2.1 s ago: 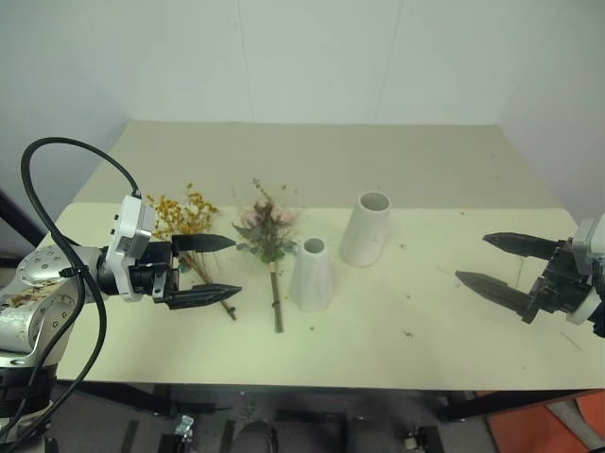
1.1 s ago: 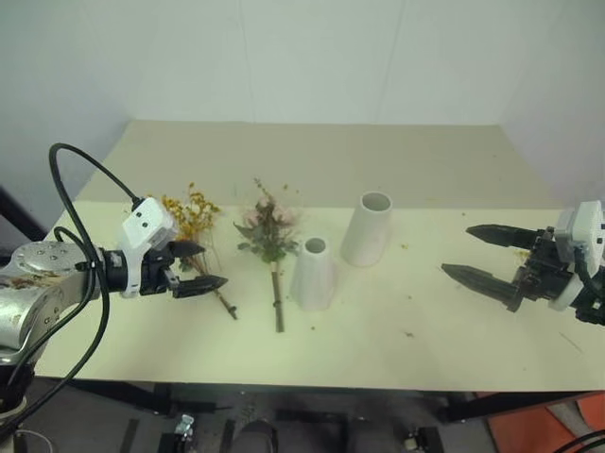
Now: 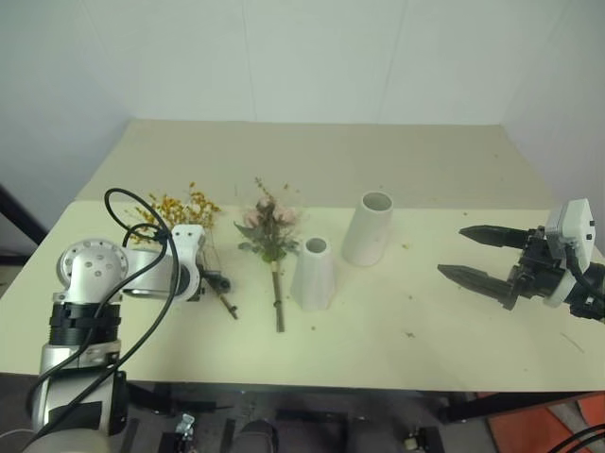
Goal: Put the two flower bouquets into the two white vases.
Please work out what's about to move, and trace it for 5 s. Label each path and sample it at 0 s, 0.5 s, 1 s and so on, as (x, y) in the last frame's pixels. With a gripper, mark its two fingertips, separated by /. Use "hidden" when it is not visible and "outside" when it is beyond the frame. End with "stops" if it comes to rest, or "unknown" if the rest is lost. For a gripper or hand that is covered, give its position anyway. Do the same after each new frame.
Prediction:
yellow flower bouquet: (191, 238) (191, 238) (178, 219) (179, 189) (253, 131) (326, 74) (385, 43) (412, 49) (426, 63) (423, 78) (418, 93)
left gripper: (199, 273)/(228, 286) (203, 278)/(220, 278) (185, 259)/(193, 261) (176, 230)/(184, 232) (245, 179)/(252, 181) (313, 128)/(319, 131) (370, 101)/(375, 104) (398, 112)/(403, 115) (403, 133)/(408, 136) (396, 150)/(401, 153) (392, 161)/(398, 165)
right gripper: (458, 231)/(437, 267) (459, 235)/(437, 270) (461, 234)/(437, 269) (464, 231)/(439, 266) (471, 226)/(443, 258) (479, 220)/(447, 250) (486, 218)/(452, 245) (486, 220)/(450, 247) (488, 223)/(452, 250) stops

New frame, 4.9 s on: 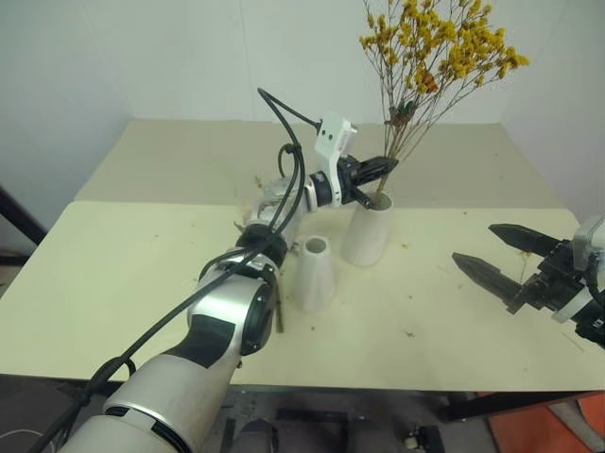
yellow flower bouquet: (419, 87) (416, 115) (413, 139) (405, 153) stops
pink rose bouquet: (269, 242) (269, 242) (269, 242) (269, 242) (269, 242) (269, 242) (269, 242) (269, 242) (278, 243) (268, 232) (265, 149)
left gripper: (393, 160)/(398, 162) (387, 168)/(399, 176) (380, 172)/(401, 188) (321, 164)/(343, 188) (249, 194)/(275, 213) (248, 241)/(268, 260) (257, 250)/(281, 265) (266, 260)/(293, 271) (273, 270)/(283, 273) (253, 259)/(262, 261) (262, 192)/(269, 195)
right gripper: (489, 227)/(452, 255) (488, 226)/(452, 254) (488, 226)/(452, 253) (486, 223)/(450, 251) (467, 229)/(441, 266) (455, 224)/(435, 264) (455, 223)/(435, 265) (455, 223)/(436, 265) (454, 223)/(435, 265) (454, 223)/(435, 265) (450, 228)/(432, 271)

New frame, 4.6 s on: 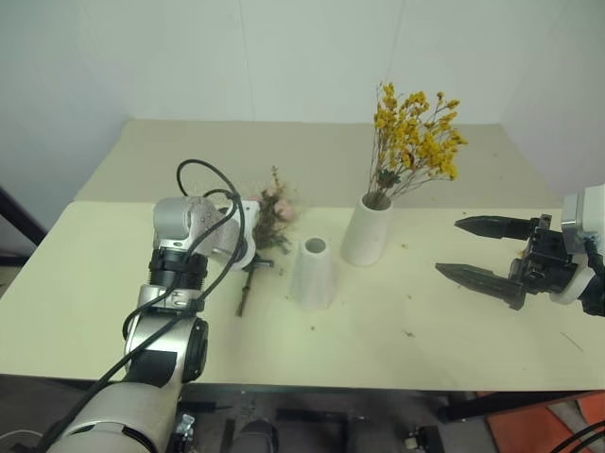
pink rose bouquet: (263, 229) (266, 129) (276, 48) (309, 45) (310, 59) (324, 80) (335, 95) (334, 107) (334, 124) (337, 148) (352, 169)
left gripper: (250, 256)/(258, 259) (265, 176)/(272, 179) (286, 111)/(292, 114) (318, 112)/(324, 115) (320, 138)/(325, 142) (327, 165)/(331, 170) (333, 179)/(337, 184) (329, 191)/(334, 197) (326, 205)/(331, 212) (317, 210)/(328, 228) (298, 213)/(310, 248)
right gripper: (454, 223)/(435, 265) (449, 230)/(432, 273) (446, 236)/(430, 279) (447, 238)/(431, 280) stops

